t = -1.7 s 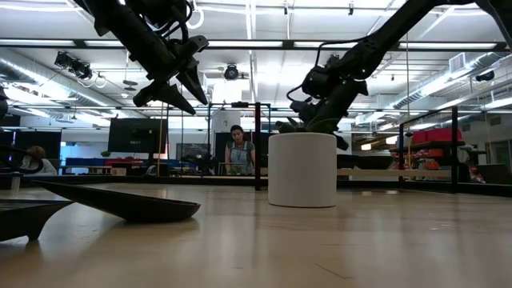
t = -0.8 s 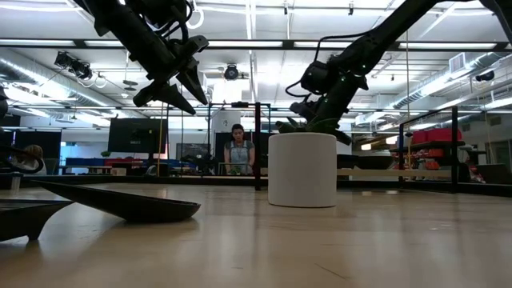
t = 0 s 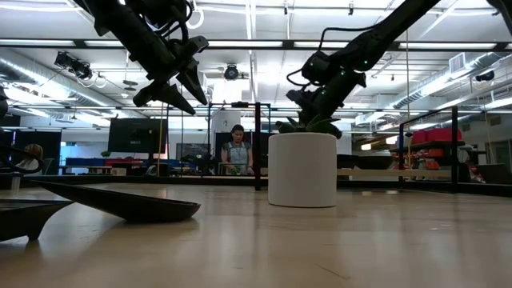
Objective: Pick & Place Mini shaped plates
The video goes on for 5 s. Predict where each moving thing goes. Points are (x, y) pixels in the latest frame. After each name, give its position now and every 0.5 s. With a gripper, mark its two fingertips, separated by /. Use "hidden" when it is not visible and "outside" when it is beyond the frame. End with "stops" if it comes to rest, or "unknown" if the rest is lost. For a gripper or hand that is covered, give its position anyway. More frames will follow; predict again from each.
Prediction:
robot's left gripper: (195, 114)/(206, 105) (195, 114)/(206, 105) (195, 114)/(206, 105) (195, 114)/(206, 105) (195, 114)/(206, 105) (195, 114)/(206, 105) (177, 124)/(188, 115) (97, 127)/(105, 116) outside outside outside
robot's right gripper: (292, 144)/(292, 144) (299, 153)/(300, 153) (297, 157)/(297, 157) (279, 147)/(280, 147) (285, 161)/(285, 161) (283, 128)/(283, 128) (277, 90)/(278, 90) (266, 51)/(266, 51) outside/(282, 0) outside outside

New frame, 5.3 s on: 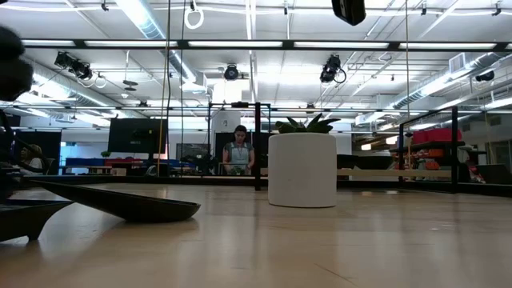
small shallow black plate: (2, 186) (127, 92) (202, 50) (210, 60) (214, 61) (222, 67) (280, 108) (334, 148) (335, 153) (336, 157) hidden
robot's left gripper: outside (100, 86)/(101, 85) (185, 51)/(185, 51) (194, 59)/(194, 59) (196, 61)/(196, 60) (204, 58)/(206, 55) (209, 78)/(218, 67) (208, 93)/(216, 84) (204, 99)/(212, 91) (204, 99)/(212, 92) (207, 97)/(215, 88)
robot's right gripper: outside outside outside/(255, 12) (227, 37)/(233, 52) (222, 58)/(226, 66) (231, 69)/(231, 70) (316, 119)/(316, 119) (344, 141)/(344, 142) (342, 147)/(342, 147) (340, 146)/(346, 149) (322, 83)/(327, 92)

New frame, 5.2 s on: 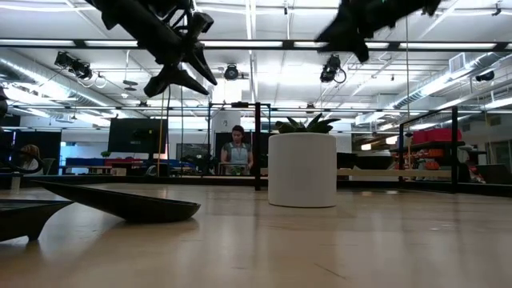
black boat-shaped plate: (120, 203) (120, 203) (120, 203) (120, 203) (126, 199) (136, 192) (147, 149) (159, 97) (214, 62) (293, 83) (304, 124)
robot's left gripper: (209, 94)/(216, 85) (168, 96)/(175, 84) (88, 50)/(91, 29) (10, 3)/outside (17, 12)/outside (23, 17)/outside (20, 20)/outside (28, 25)/outside (54, 28)/(54, 3) (110, 52)/(116, 36) (146, 90)/(155, 81)
robot's right gripper: (316, 48)/(319, 57) outside outside (136, 20)/(144, 45) (140, 152)/(142, 158) (157, 204)/(156, 203) (155, 190)/(155, 190) (158, 159)/(158, 160) (229, 50)/(229, 50) (311, 84)/(311, 84) (299, 139)/(299, 139)

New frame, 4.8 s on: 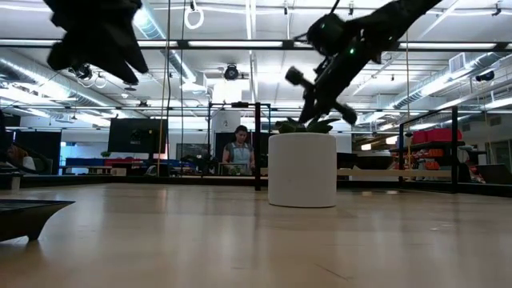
black footed square plate: (18, 218) (18, 218) (18, 218) (18, 218) (18, 218) (18, 218) (18, 218) (18, 218) (21, 218) (16, 201) (54, 118)
robot's left gripper: (136, 83)/(145, 72) (156, 88)/(164, 80) (157, 91)/(166, 83) (161, 88)/(170, 80) (149, 95)/(157, 88) (122, 62)/(126, 45) outside outside outside outside (48, 101)/(49, 100)
robot's right gripper: (298, 119)/(298, 119) (299, 145)/(299, 145) (295, 144)/(300, 147) (286, 134)/(289, 137) (282, 54)/(282, 54) outside outside outside outside outside outside

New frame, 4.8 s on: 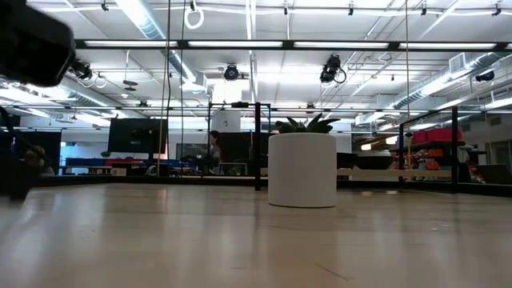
black footed square plate: (5, 174) (128, 34) (147, 30) (166, 26) (186, 60) (278, 42) (325, 45) (325, 79) (328, 109) (336, 134) (342, 155)
robot's left gripper: outside (128, 60)/(129, 58) (162, 52)/(164, 48) (165, 48)/(167, 44) (187, 41)/(191, 28) (221, 31)/outside (242, 55)/(255, 30) (244, 65)/(256, 43) (243, 69)/(256, 48) (242, 74)/(255, 54) (242, 74)/(255, 54)
robot's right gripper: outside outside outside/(222, 30) (206, 21)/(214, 39) (226, 48)/(226, 49) (329, 35)/(329, 35) (339, 38)/(339, 38) (331, 68)/(331, 69) (334, 117)/(334, 117) (345, 145)/(345, 145) (335, 136)/(341, 142)

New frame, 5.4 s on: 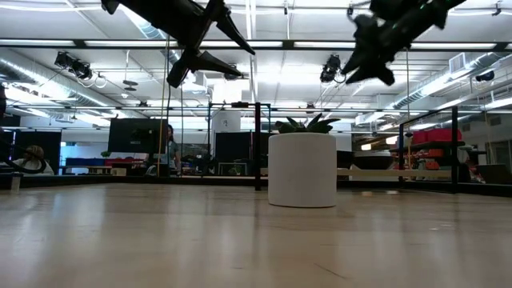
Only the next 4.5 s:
robot's left gripper: (242, 74)/(255, 54) (243, 74)/(256, 53) (245, 72)/(257, 50) (242, 77)/(254, 55) (235, 85)/(249, 64) (245, 73)/(252, 60) (216, 63)/(216, 63) (157, 52)/(157, 52) (142, 88)/(141, 88) (137, 74)/(137, 74)
robot's right gripper: (340, 79)/(345, 88) (386, 19)/(382, 34) (409, 42)/(408, 44) (404, 65)/(404, 65) (404, 73)/(404, 73) (404, 78)/(402, 80) stops

